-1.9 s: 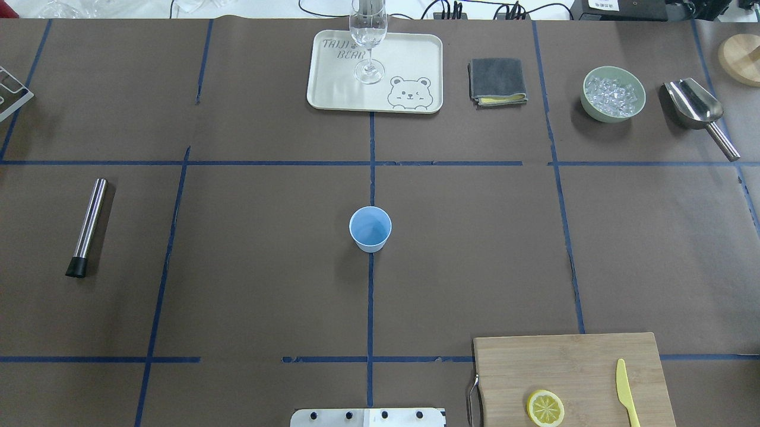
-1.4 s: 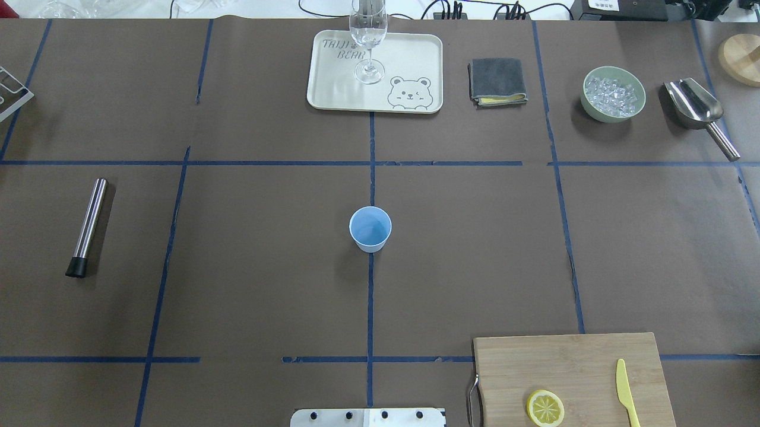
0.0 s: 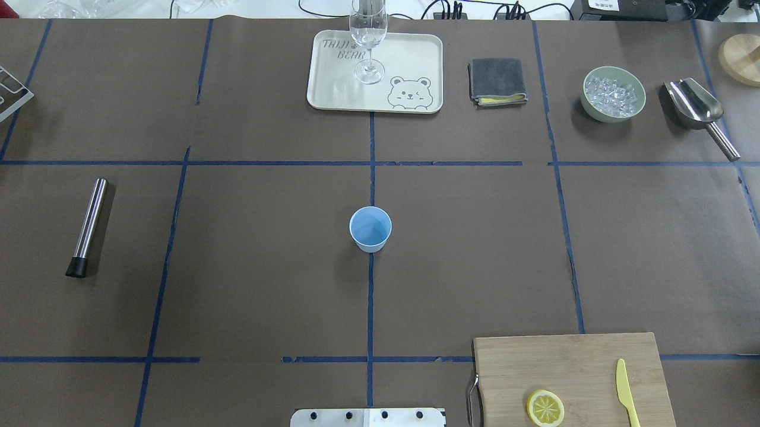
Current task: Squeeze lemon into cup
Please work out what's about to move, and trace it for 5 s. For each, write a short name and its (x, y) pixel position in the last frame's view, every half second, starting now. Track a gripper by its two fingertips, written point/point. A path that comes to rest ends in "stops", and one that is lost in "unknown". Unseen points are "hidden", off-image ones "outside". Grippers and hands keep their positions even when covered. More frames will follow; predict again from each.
robot's right gripper: outside outside (640, 246)/(686, 244) (557, 342)/(606, 340) (537, 408)/(587, 409) (532, 419)/(582, 420) (530, 414)/(579, 415) (520, 405)/(569, 408) (513, 397)/(562, 401) (520, 395)/(565, 398) (526, 394)/(560, 397)

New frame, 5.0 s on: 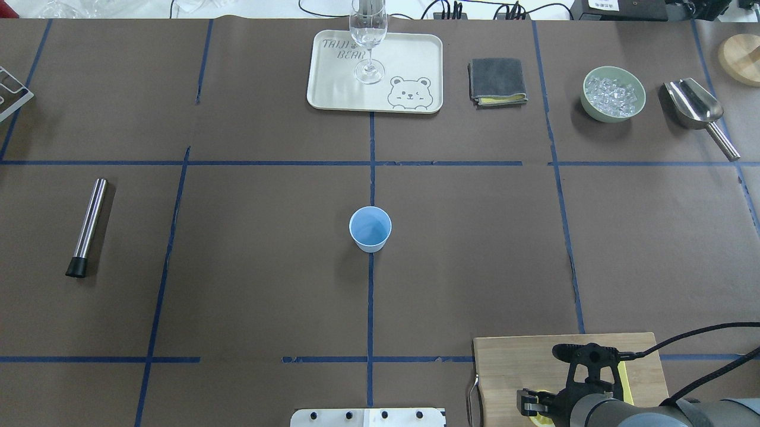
lemon slice: (545, 408) (546, 409) (547, 410) (550, 412) (553, 399) (514, 349) (447, 270) (401, 222) (374, 210) (374, 217) (373, 223)
robot's right gripper: (526, 394)/(560, 397) (532, 394)/(562, 396) (540, 393)/(560, 395) (546, 392)/(562, 393) (548, 375)/(565, 378) (506, 324)/(523, 329) (443, 245)/(460, 251) (392, 197)/(409, 203) (366, 192)/(382, 198) (362, 204)/(381, 211) (356, 207)/(386, 219)

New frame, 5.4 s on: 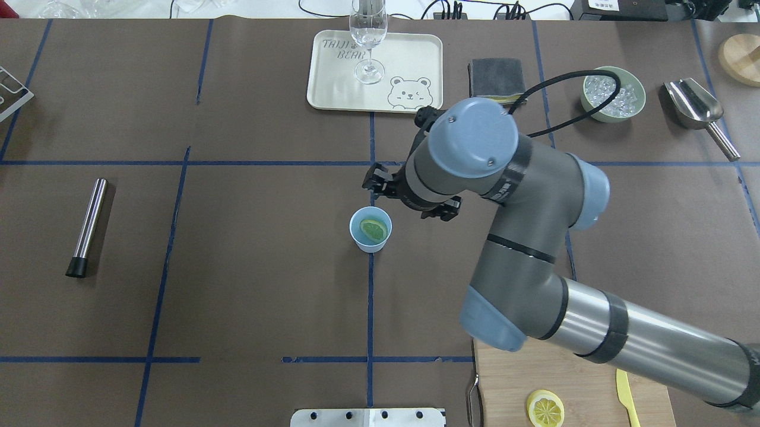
steel muddler with black tip: (88, 228) (88, 228) (88, 228) (88, 228) (88, 228) (88, 226) (111, 198) (145, 160) (239, 141) (326, 126) (354, 152)
robot's left gripper: outside outside/(38, 161) (51, 171)/(92, 179) (79, 196)/(118, 203) (82, 202)/(116, 209) (98, 204)/(110, 207) (118, 181)/(130, 185) (159, 131)/(172, 137) (268, 107)/(281, 116) (338, 96)/(352, 107) (371, 139)/(385, 149)
robot's right gripper: (379, 196)/(421, 213) (477, 176)/(525, 190) (535, 172)/(584, 179) (541, 175)/(590, 182) (541, 175)/(590, 183) (541, 174)/(590, 182) (544, 174)/(592, 182) (558, 181)/(607, 189) (586, 188)/(636, 196) (616, 184)/(668, 194) (631, 193)/(681, 202)

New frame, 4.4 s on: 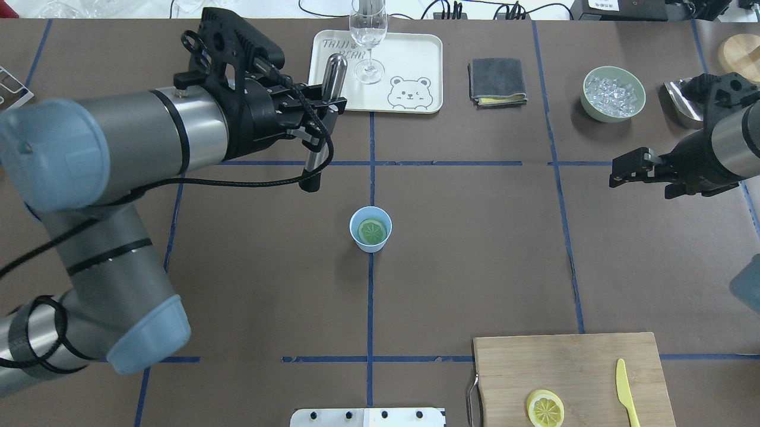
steel muddler with black tip: (323, 123) (351, 149) (380, 175) (385, 196) (384, 205) (387, 199) (391, 190) (380, 170) (339, 127) (250, 145) (167, 174)
robot's left gripper: (330, 94)/(345, 105) (368, 137)/(383, 147) (388, 152)/(402, 162) (391, 171)/(405, 181) (389, 186)/(403, 195) (388, 189)/(401, 198) (393, 184)/(407, 193) (392, 133)/(408, 143) (348, 97)/(363, 109) (254, 116)/(268, 125) (173, 151)/(187, 156)
robot's right gripper: (613, 184)/(664, 194) (631, 193)/(680, 202) stops

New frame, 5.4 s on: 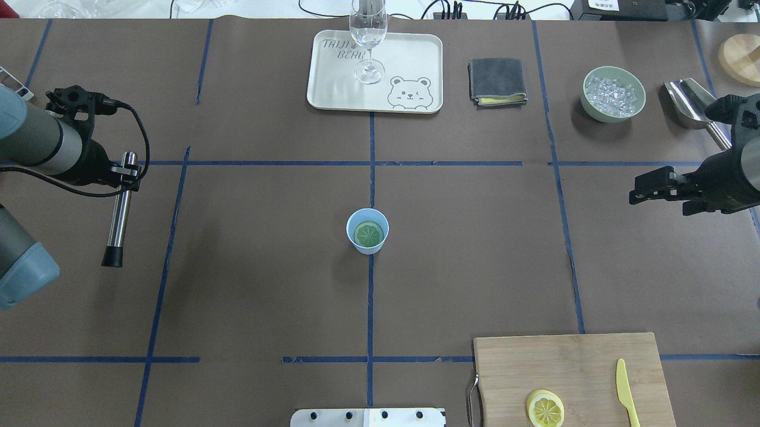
steel muddler with black tip: (120, 210) (108, 225) (98, 232) (95, 241) stops
robot's left gripper: (125, 185)/(139, 186) (108, 204)/(122, 204) (101, 208)/(115, 210) (101, 218)/(114, 220) (99, 221)/(113, 222) (100, 221)/(113, 222) (93, 219)/(119, 221) (80, 201)/(125, 205) (7, 141)/(52, 150) outside outside
robot's right gripper: (632, 200)/(682, 210) (632, 209)/(681, 220) (633, 210)/(682, 221) (633, 210)/(682, 220) (632, 209)/(682, 220) (633, 208)/(682, 219) (633, 208)/(682, 219) (636, 208)/(685, 219) (692, 196)/(740, 204) outside outside

